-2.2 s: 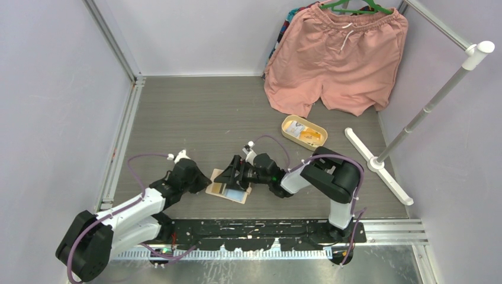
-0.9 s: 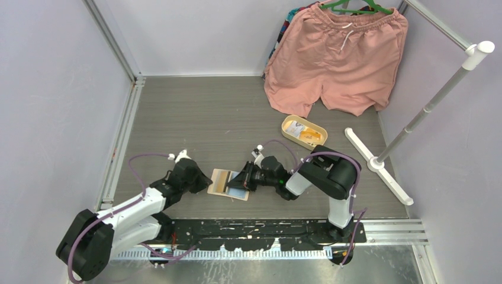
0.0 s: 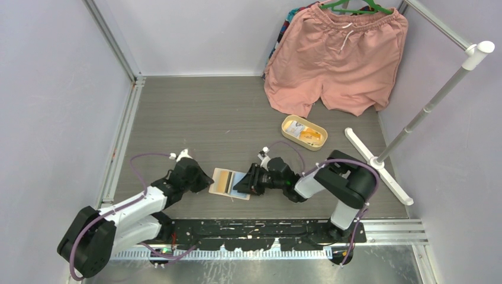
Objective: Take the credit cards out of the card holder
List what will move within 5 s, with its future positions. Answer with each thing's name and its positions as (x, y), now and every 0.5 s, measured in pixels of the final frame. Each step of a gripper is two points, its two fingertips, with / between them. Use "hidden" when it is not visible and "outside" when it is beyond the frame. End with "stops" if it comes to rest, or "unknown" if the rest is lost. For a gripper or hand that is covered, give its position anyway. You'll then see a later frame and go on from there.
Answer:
robot's right gripper: (234, 188)/(237, 190) (230, 179)/(238, 182) (227, 179)/(235, 183) (221, 179)/(228, 183) (221, 177)/(225, 180) (221, 177)/(225, 181) (218, 178)/(223, 182) (217, 179)/(222, 183) (222, 181)/(227, 185) (229, 187)/(229, 188) (235, 190)/(235, 190)

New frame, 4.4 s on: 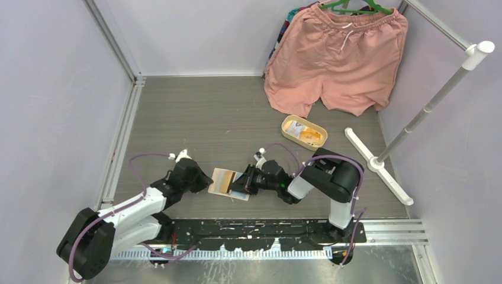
beige card holder with blue sleeves: (230, 184) (230, 184) (231, 183) (232, 183) (233, 183) (233, 182) (234, 181) (234, 181) (236, 181) stops
orange card with black stripe: (228, 182) (233, 181) (247, 171) (274, 147) (297, 130) (307, 128) (310, 132) (311, 135) (311, 136) stops
robot's right gripper: (228, 187)/(229, 188) (234, 191)/(234, 191) (247, 175)/(247, 176) (275, 150)/(275, 151) (301, 134)/(301, 135) (306, 132)/(306, 132) (307, 134)/(307, 134) (308, 138)/(308, 138) (312, 140)/(312, 141) (316, 144)/(316, 145) (319, 143)/(320, 143)

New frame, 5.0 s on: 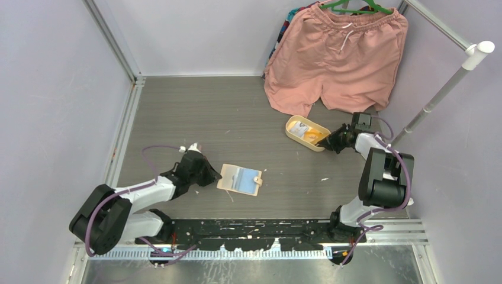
beige card holder with blue sleeves: (239, 180) (240, 180) (240, 180) (240, 180) (239, 181) (237, 184) (235, 185) (235, 185) (235, 186) (234, 196) (235, 203)
orange card with black stripe: (315, 137) (318, 141) (322, 145) (323, 146) (323, 147) hidden (323, 145) stops
yellow oval tray: (308, 133) (312, 137) (316, 141) stops
robot's right gripper: (319, 143)/(320, 144) (321, 142)/(324, 147) (322, 143)/(328, 152) (323, 135)/(333, 145) (291, 130)/(305, 137) (238, 153)/(259, 151) (216, 168)/(237, 162) (220, 175)/(241, 169) (221, 177)/(242, 170) (227, 181)/(248, 173) (234, 191)/(255, 181)

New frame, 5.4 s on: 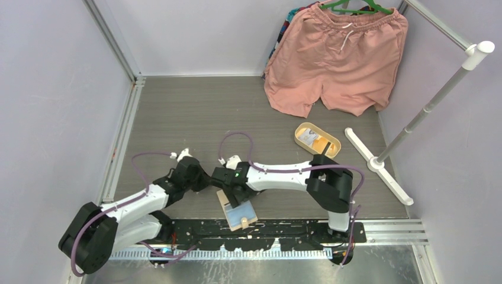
beige card holder with blue sleeves: (237, 208) (239, 210) (230, 198) (233, 183) (234, 183) stops
robot's left gripper: (212, 180)/(212, 180) (211, 181)/(211, 180) (208, 184)/(208, 184) (209, 184)/(209, 184) (212, 187)/(212, 187) (216, 187)/(216, 187) (218, 189)/(218, 189) (219, 187)/(222, 184) (221, 187)/(224, 183) (224, 184)/(224, 183) (220, 185)/(220, 185)
robot's right gripper: (241, 201)/(261, 190) (242, 204)/(262, 194) (231, 190)/(252, 180) (217, 160)/(234, 149) (220, 154)/(239, 144) (229, 180)/(246, 171) (231, 182)/(247, 175) stops

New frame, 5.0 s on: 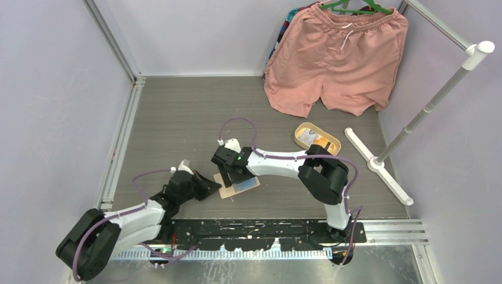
beige card holder with blue sleeves: (237, 183) (231, 181) (230, 176) (229, 172) (226, 177) (226, 185) stops
robot's left gripper: (219, 185)/(220, 185) (215, 188)/(215, 188) (215, 184)/(215, 184) (216, 166)/(216, 166) (213, 165)/(214, 164) (209, 184)/(209, 184) (208, 186)/(208, 186) (210, 184)/(211, 184) stops
robot's right gripper: (232, 182)/(249, 175) (260, 165)/(278, 157) (218, 180)/(236, 171) (243, 164)/(265, 161) (248, 162)/(269, 160) (214, 167)/(228, 167) (213, 177)/(228, 182) (209, 182)/(224, 186) (212, 182)/(226, 186) (220, 185)/(224, 187) (224, 186)/(224, 186)

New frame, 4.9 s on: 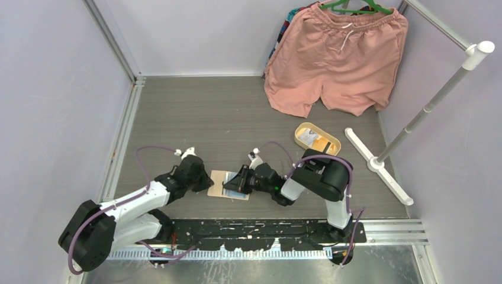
grey card with black stripe: (220, 184) (220, 184) (220, 184) (220, 184) (221, 184) (221, 184) (221, 184) (223, 185) (225, 186) (231, 186) (239, 182)
robot's right gripper: (223, 186)/(224, 187) (225, 187)/(226, 187) (226, 187)/(230, 189) (221, 184)/(225, 185) (223, 184)/(228, 185) (221, 181)/(226, 183) (223, 182)/(225, 182) (226, 183)/(226, 183) (232, 184)/(232, 185) (237, 185)/(238, 185) (245, 185)/(245, 185)

